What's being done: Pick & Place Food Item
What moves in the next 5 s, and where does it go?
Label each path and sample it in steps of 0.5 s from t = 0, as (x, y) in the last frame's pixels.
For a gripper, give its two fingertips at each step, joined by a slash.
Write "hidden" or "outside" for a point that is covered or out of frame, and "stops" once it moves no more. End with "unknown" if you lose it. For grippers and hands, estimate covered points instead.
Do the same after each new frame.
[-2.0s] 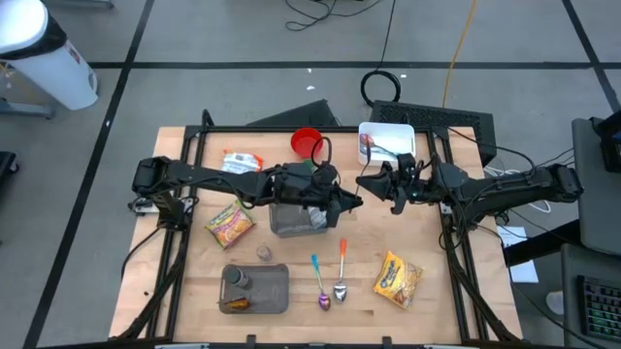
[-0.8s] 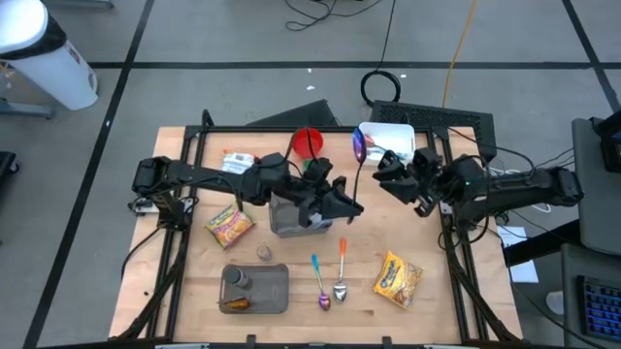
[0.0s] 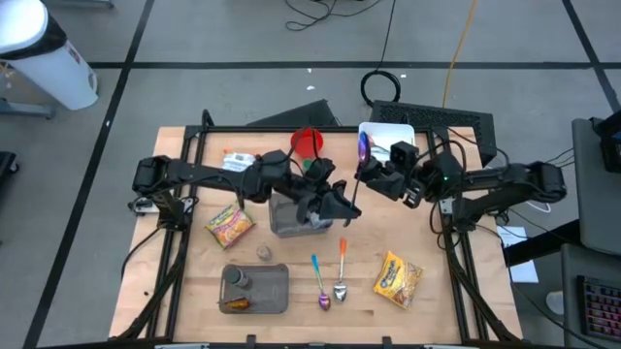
iridescent spoon with teal handle: (359, 173) (359, 170) (362, 169) (364, 169) (374, 140) (373, 114) (365, 104) (366, 108) (368, 117) (372, 128) (374, 138)
robot's left gripper: (360, 215)/(358, 217) (360, 209)/(358, 211) (360, 207)/(358, 208) (364, 199)/(359, 203) (350, 197)/(341, 201) (313, 177)/(309, 185) (270, 150)/(266, 161) (263, 138)/(262, 148) (278, 130)/(278, 139) (285, 132)/(286, 140) (285, 132)/(286, 141)
robot's right gripper: (367, 182)/(356, 175) (364, 185)/(355, 180) (358, 185)/(357, 184) (357, 181)/(357, 181) (367, 158)/(367, 158) (366, 114)/(366, 114) (354, 110)/(354, 110) (386, 123)/(386, 123) (386, 133)/(386, 133) (391, 144)/(391, 144) (388, 149)/(388, 149)

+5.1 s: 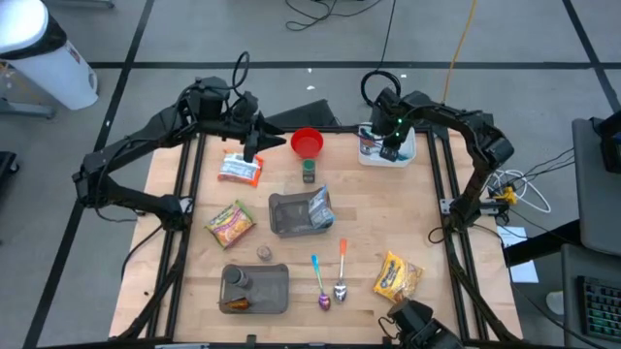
robot's left gripper: (285, 132)/(286, 141) (285, 134)/(286, 142) (285, 134)/(286, 142) (285, 134)/(286, 142) (262, 127)/(261, 137) (223, 134)/(220, 146) (236, 147)/(233, 157) (260, 165)/(260, 176) (256, 189)/(257, 197) (252, 219)/(254, 226) (242, 242)/(242, 254)
robot's right gripper: (387, 150)/(387, 150) (388, 154)/(388, 154) (387, 154)/(388, 152) (385, 146)/(388, 140) (371, 93)/(376, 87) (370, 84)/(373, 79) (328, 166)/(327, 162) (325, 181)/(324, 177) (320, 186)/(321, 178) (338, 155)/(341, 148) (330, 158)/(333, 152)

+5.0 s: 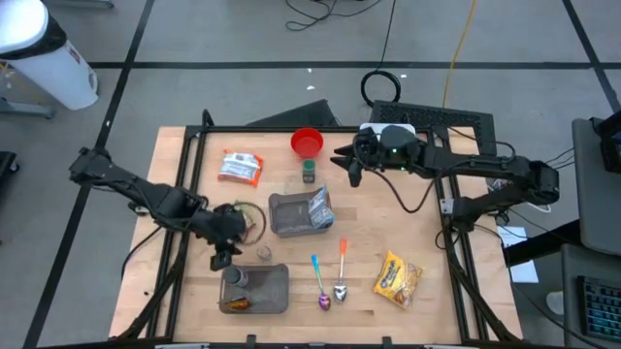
robot's left gripper: (242, 242)/(242, 254) (254, 243)/(252, 255) (261, 256)/(267, 264) (261, 251)/(272, 252) (253, 243)/(264, 245) (250, 242)/(261, 244) (245, 246)/(264, 252) (254, 243)/(277, 247) (252, 253)/(276, 257) stops
robot's right gripper: (330, 158)/(333, 152) (321, 175)/(324, 168) (337, 189)/(339, 182) (339, 183)/(340, 175) (339, 180)/(341, 172) (339, 180)/(341, 172) (339, 180)/(340, 172) (339, 180)/(341, 172) (339, 180)/(341, 173) (339, 189)/(340, 183) (338, 189)/(339, 182)

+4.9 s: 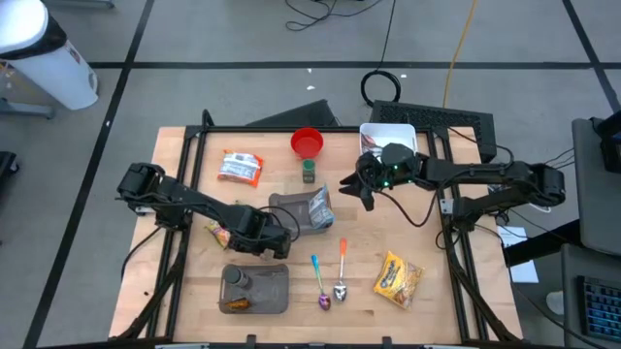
robot's left gripper: (251, 252)/(275, 256) (254, 251)/(273, 254) (257, 253)/(268, 255) (255, 254)/(266, 257) (250, 247)/(261, 250) (244, 238)/(254, 242) (242, 233)/(251, 240) (240, 271)/(243, 284) (255, 274)/(256, 287) (268, 281)/(271, 293) (272, 275)/(275, 287)

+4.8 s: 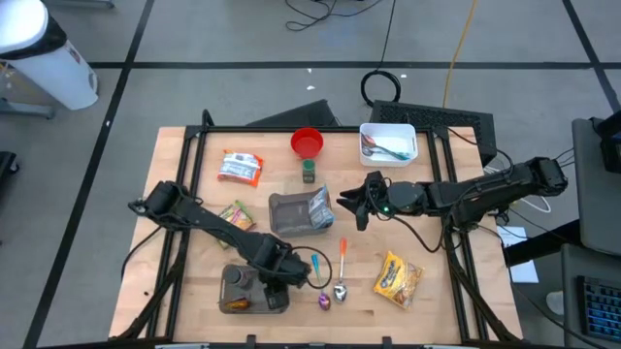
gray plastic bin: (254, 289) (256, 288) (257, 287) (259, 285) (260, 282) stops
robot's left gripper: (269, 279)/(273, 291) (275, 269)/(278, 281) (271, 266)/(274, 278) (276, 269)/(279, 280) (274, 265)/(279, 282) (271, 264)/(278, 285) (266, 244)/(274, 260) (260, 209)/(269, 224) (253, 227)/(260, 241) (247, 187)/(254, 196) (254, 156)/(262, 160)
robot's right gripper: (336, 200)/(340, 195) (337, 201)/(340, 195) (337, 201)/(340, 195) (337, 201)/(340, 195) (337, 201)/(340, 195) (337, 201)/(340, 195) (337, 201)/(340, 195) (340, 204)/(343, 199) (348, 197)/(350, 195) (349, 187)/(351, 185) (346, 191)/(346, 187)

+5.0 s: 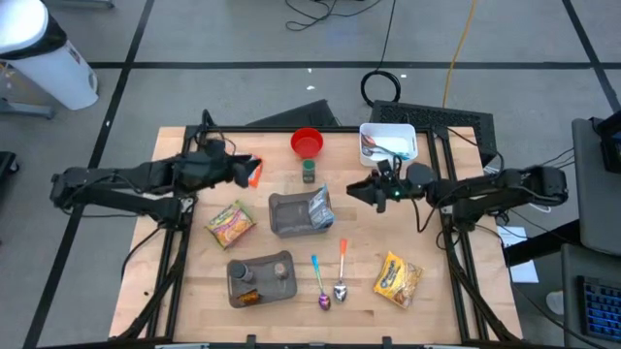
robot's left gripper: (254, 156)/(262, 160) (257, 147)/(264, 151) (254, 137)/(261, 142) (245, 131)/(252, 136) (239, 142)/(250, 146) (218, 135)/(231, 136) (216, 144)/(229, 144) (216, 152)/(229, 152) (217, 155)/(230, 156) (223, 159)/(236, 160) (230, 162)/(236, 162)
robot's right gripper: (346, 191)/(346, 187) (351, 160)/(350, 156) (349, 137)/(349, 131) (346, 140)/(347, 134) (344, 145)/(346, 139) (340, 157)/(342, 152) stops

